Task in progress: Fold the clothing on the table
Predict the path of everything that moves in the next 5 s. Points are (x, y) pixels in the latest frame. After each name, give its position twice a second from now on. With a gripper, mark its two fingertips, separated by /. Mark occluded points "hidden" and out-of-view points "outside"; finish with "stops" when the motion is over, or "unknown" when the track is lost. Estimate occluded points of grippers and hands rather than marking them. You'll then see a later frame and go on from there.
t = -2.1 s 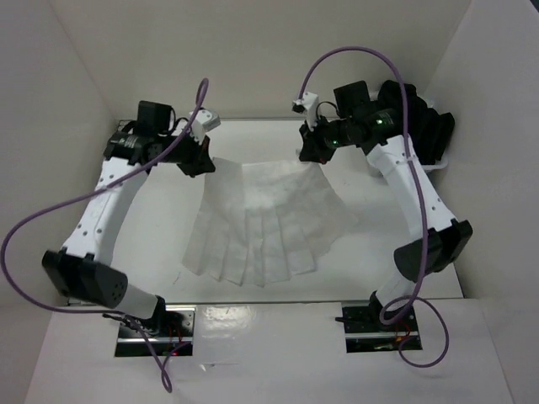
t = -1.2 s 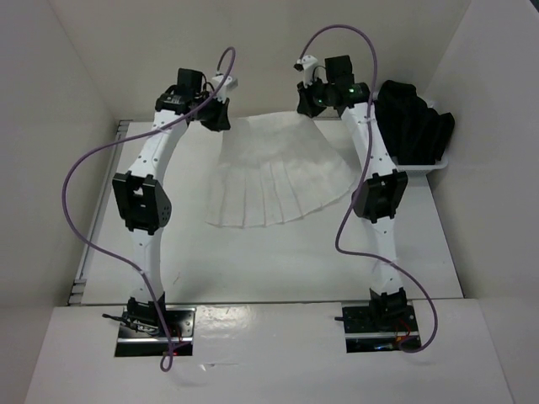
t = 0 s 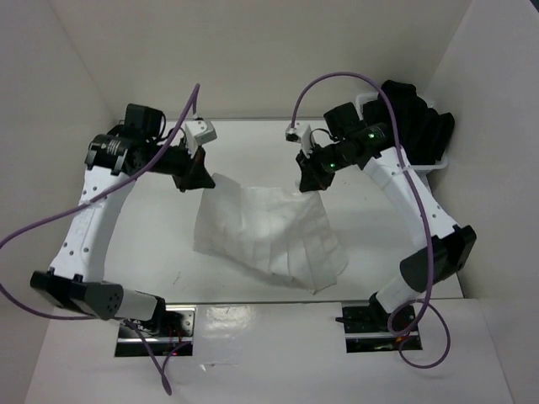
white pleated skirt: (269, 232) (266, 214) (263, 196) (261, 185) (262, 187) (263, 189) (264, 190) stops
robot's left gripper: (215, 184)/(215, 184) (217, 148)/(217, 148) (199, 127)/(199, 127) (197, 154)/(197, 154) (220, 183)/(220, 183) (224, 145)/(224, 145) (200, 127)/(221, 134) (170, 159)/(195, 163) (138, 182)/(166, 183) (127, 192)/(156, 191) (126, 193)/(156, 192)
robot's right gripper: (301, 189)/(301, 189) (295, 152)/(295, 152) (317, 116)/(317, 116) (314, 140)/(314, 140) (300, 187)/(300, 187) (306, 144)/(312, 140) (303, 137)/(325, 126) (267, 178)/(285, 162) (260, 179)/(281, 167) (259, 169)/(281, 162) (271, 173)/(293, 168)

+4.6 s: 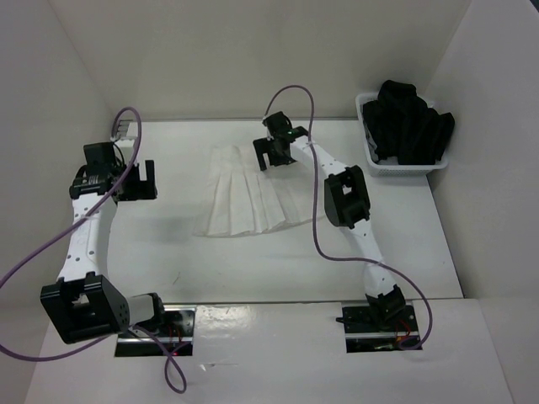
white pleated skirt: (264, 190) (264, 194) (261, 213) (261, 221) (261, 221) (261, 221) (261, 221) (262, 222) (263, 223) (263, 224) (265, 226)
robot's left gripper: (126, 193)/(155, 191) (127, 193)/(156, 192) (129, 193)/(158, 192) (134, 181)/(162, 181) (183, 165)/(200, 164) (200, 164)/(216, 165) (208, 168)/(221, 169) (214, 174)/(221, 175) (220, 177)/(224, 177) (222, 179)/(222, 179) (222, 182)/(222, 182)
robot's right gripper: (263, 170)/(285, 164) (272, 177)/(295, 173) (265, 199)/(288, 192) (266, 200)/(289, 191) (293, 138)/(316, 134) (313, 161)/(333, 158) (312, 162)/(332, 159) (310, 164)/(330, 161) (308, 164)/(327, 161) (302, 158)/(319, 155) (298, 167)/(310, 165)

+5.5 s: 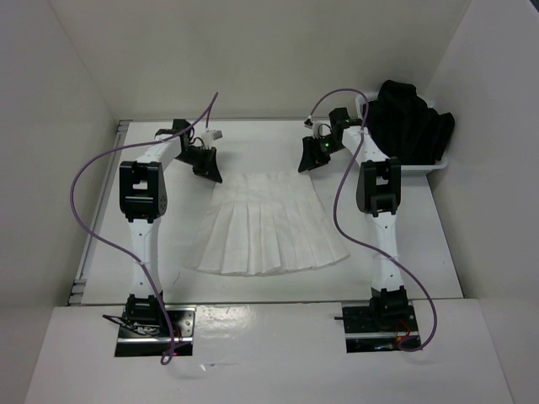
white pleated skirt: (265, 226) (265, 226) (267, 202) (263, 190) (263, 190) (264, 189) (261, 202) (263, 218) (275, 229) (284, 230) (291, 225)
robot's left gripper: (222, 182)/(222, 182) (221, 180)/(221, 180) (219, 159)/(219, 159) (215, 139)/(215, 139) (211, 151)/(211, 151) (207, 156)/(207, 156) (205, 167)/(205, 167) (214, 190)/(214, 190) (228, 223)/(228, 223) (246, 247)/(246, 247) (251, 264)/(254, 279)
robot's right gripper: (298, 172)/(305, 171) (302, 172)/(302, 172) (303, 141)/(303, 141) (305, 136)/(305, 136) (304, 125)/(304, 124) (302, 136)/(302, 136) (303, 154)/(304, 153) (309, 189)/(309, 188) (312, 185)/(312, 185) (312, 184)/(313, 184) (318, 181)/(319, 180)

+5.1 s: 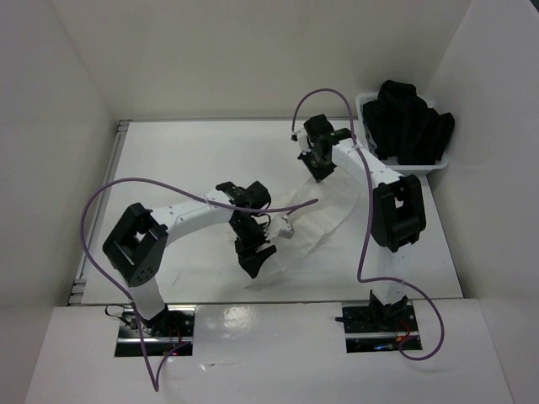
white pleated skirt: (292, 225) (292, 227) (290, 230) (290, 230) (287, 232) (270, 221) (253, 209) (248, 196) stops
robot's left gripper: (252, 261)/(256, 277) (245, 228)/(252, 246) (217, 211)/(230, 224) (176, 196)/(198, 202) (168, 196)/(191, 201) (165, 199)/(188, 202) (163, 201)/(187, 203) (163, 200)/(187, 203) (183, 209)/(202, 207) (183, 199)/(201, 197) (184, 200)/(201, 196)
robot's right gripper: (319, 180)/(319, 180) (321, 194)/(333, 183) (328, 195)/(346, 174) (301, 228)/(317, 208) (290, 233)/(306, 215) (279, 228)/(300, 215) (256, 205)/(277, 194) (251, 195)/(270, 182) (257, 199)/(275, 184) (259, 194)/(278, 181) (253, 189)/(273, 178)

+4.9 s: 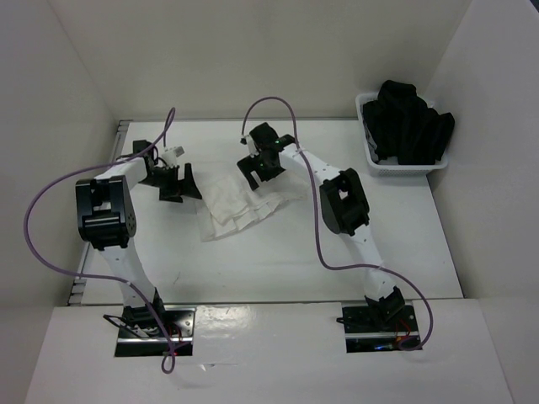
robot's left gripper: (184, 201)/(201, 197) (189, 195)/(204, 191) (198, 199)/(209, 194) (205, 202)/(206, 202) (204, 204)/(204, 204) (202, 205)/(202, 205) stops
robot's right gripper: (253, 188)/(272, 176) (253, 189)/(272, 177) (253, 189)/(272, 177) (253, 189)/(272, 177) (253, 189)/(272, 177) (296, 148)/(316, 140) (291, 168)/(307, 161) (297, 166)/(314, 159) (293, 167)/(308, 161) (286, 172)/(298, 167) (288, 173)/(296, 170)

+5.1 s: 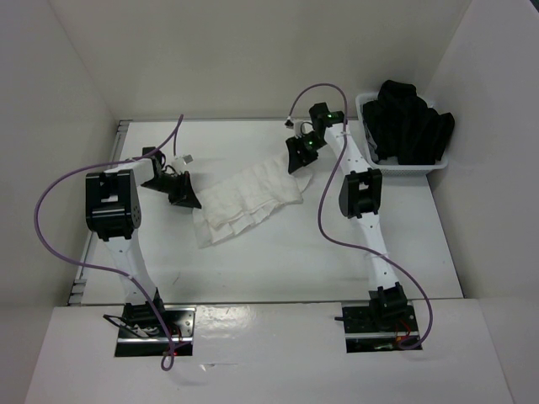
white pleated skirt: (250, 199) (248, 200) (247, 201) (244, 203) (238, 206) (232, 209) (228, 210) (227, 211) (226, 212) (223, 212) (221, 212)
robot's left gripper: (201, 207)/(201, 207) (200, 208)/(200, 208) (199, 208)/(199, 208) (199, 205)/(199, 205) (199, 204)/(199, 204) (202, 204)/(202, 204) (202, 205)/(202, 205) (203, 205)/(203, 205) (195, 204)/(197, 204) (148, 201)/(162, 197) (135, 203)/(158, 202)
robot's right gripper: (288, 174)/(296, 170) (285, 176)/(289, 174) (287, 174)/(288, 174) (260, 175)/(261, 174) (245, 178)/(245, 177) (217, 190)/(218, 189) (205, 201)/(206, 201) (195, 213)/(205, 201) (197, 212)/(208, 196) (218, 185)/(230, 168) (313, 168)/(336, 157)

